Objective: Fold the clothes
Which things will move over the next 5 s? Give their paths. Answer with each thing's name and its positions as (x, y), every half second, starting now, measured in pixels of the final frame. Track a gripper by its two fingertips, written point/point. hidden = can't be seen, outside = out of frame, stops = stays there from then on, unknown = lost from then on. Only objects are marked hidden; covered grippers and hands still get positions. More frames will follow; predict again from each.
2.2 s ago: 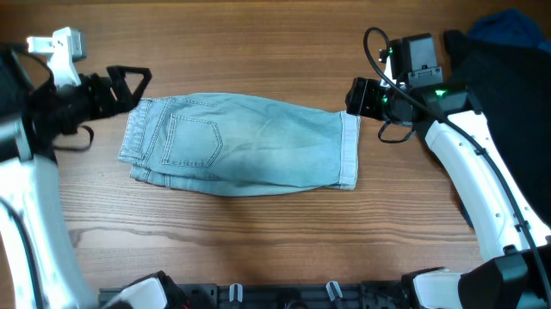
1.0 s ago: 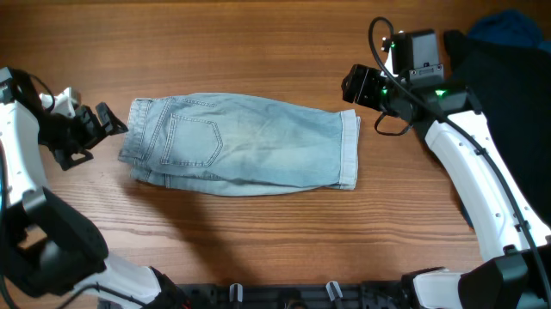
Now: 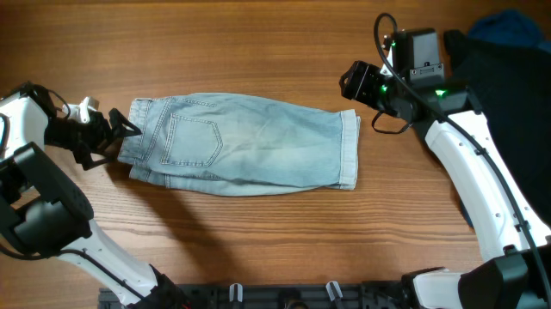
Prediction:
robot's left gripper: (117, 155)/(141, 133) (125, 150)/(142, 131) (128, 155)/(143, 138) (137, 155)/(141, 151) (137, 158)/(138, 156) (124, 178)/(148, 151) (94, 160)/(124, 132) (125, 107)/(165, 89) (162, 119)/(168, 116) (163, 134)/(163, 134) (169, 155)/(169, 155)
robot's right gripper: (342, 80)/(372, 93) (341, 81)/(371, 93) (341, 81)/(371, 93) (341, 80)/(370, 93) (355, 113)/(371, 120) (326, 126)/(345, 131) (305, 131)/(326, 135) (271, 147)/(292, 146) (292, 142)/(301, 143) (311, 134)/(311, 134) (310, 140)/(310, 140)

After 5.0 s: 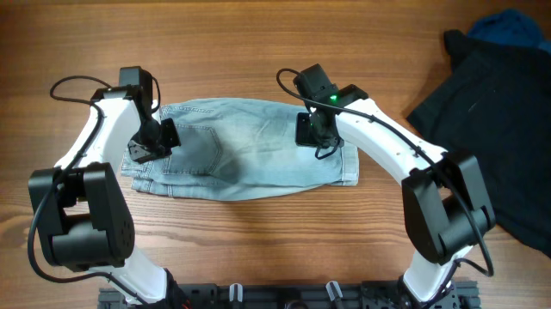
light blue denim shorts: (238, 149) (238, 149) (238, 149) (238, 149) (238, 149) (242, 149) (254, 148) (274, 147) (285, 149) stops
robot's left gripper: (169, 155)/(169, 155) (168, 152)/(169, 152) (169, 151)/(169, 151) (171, 158)/(171, 158) (164, 159)/(164, 159) (159, 160)/(159, 160) (168, 162)/(168, 162) (185, 157)/(185, 157) (176, 135)/(186, 132) (162, 139)/(200, 127) (162, 137)/(200, 125)
robot's right gripper: (310, 140)/(310, 140) (314, 148)/(314, 148) (329, 144)/(329, 144) (327, 146)/(327, 146) (330, 151)/(331, 151) (346, 149)/(346, 149) (354, 145)/(356, 145) (375, 145)/(377, 145) (371, 124)/(409, 127) (388, 128)/(431, 134) (379, 147)/(415, 153)

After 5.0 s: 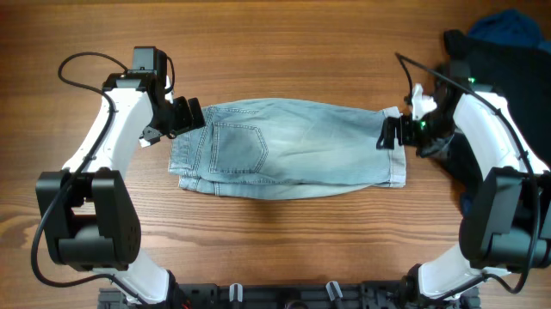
light blue denim shorts: (285, 149) (285, 149) (285, 149) (285, 149) (284, 149) (285, 150) (299, 145) (290, 147) (277, 150) (266, 153) (257, 155)
robot's right gripper: (379, 147)/(415, 153) (375, 157)/(409, 164) (382, 153)/(415, 164) (375, 152)/(404, 164) (376, 161)/(389, 168) (383, 168)/(384, 168) (405, 141)/(406, 141) (377, 130)/(378, 130) (332, 142)/(333, 142) (311, 147)/(312, 147) (294, 143)/(295, 143)

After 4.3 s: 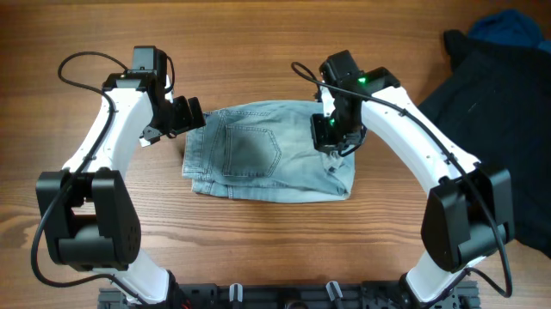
light blue denim shorts: (269, 152) (261, 154) (252, 157) stops
robot's right gripper: (318, 147)/(319, 147) (303, 146)/(303, 146) (279, 142)/(287, 143) (261, 152)/(272, 151) (297, 114)/(303, 114) (302, 118)/(302, 118) (288, 128)/(288, 128) (309, 117)/(309, 117) (321, 101)/(321, 101) (321, 161)/(322, 161) (301, 187)/(302, 187)

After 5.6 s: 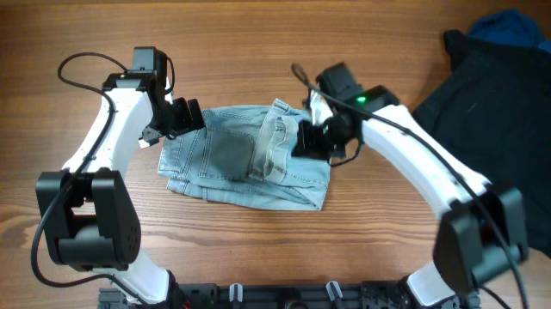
light blue denim shorts: (249, 157) (249, 157) (249, 157) (249, 157) (249, 157) (249, 157) (250, 157) (267, 155) (282, 150) stops
robot's right gripper: (293, 152)/(296, 152) (296, 137)/(299, 138) (285, 135)/(287, 136) (298, 125)/(326, 134) (315, 162)/(352, 169) (306, 163)/(332, 169) (315, 169)/(319, 170) (346, 162)/(346, 162) (344, 149)/(362, 151) (338, 126)/(371, 132) (344, 112)/(380, 123)

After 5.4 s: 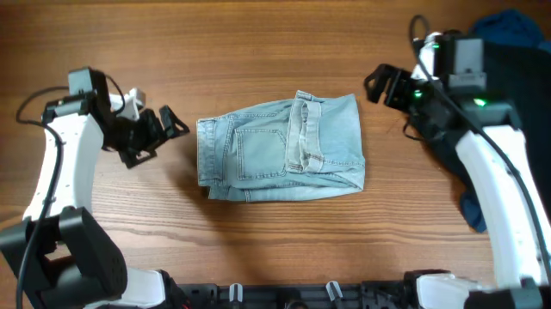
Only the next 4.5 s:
light blue denim shorts: (282, 150) (282, 150) (282, 150) (282, 150) (282, 150) (282, 150) (283, 150) (277, 150) (259, 151) (231, 149)
robot's left gripper: (158, 151)/(189, 131) (178, 167)/(203, 148) (180, 168)/(204, 150) (189, 169)/(209, 149) (198, 164)/(218, 146) (207, 162)/(228, 145) (214, 161)/(226, 149) (219, 161)/(219, 161) (194, 169)/(194, 168) (152, 154)/(153, 154)
robot's right gripper: (368, 81)/(407, 95) (398, 71)/(438, 89) stops

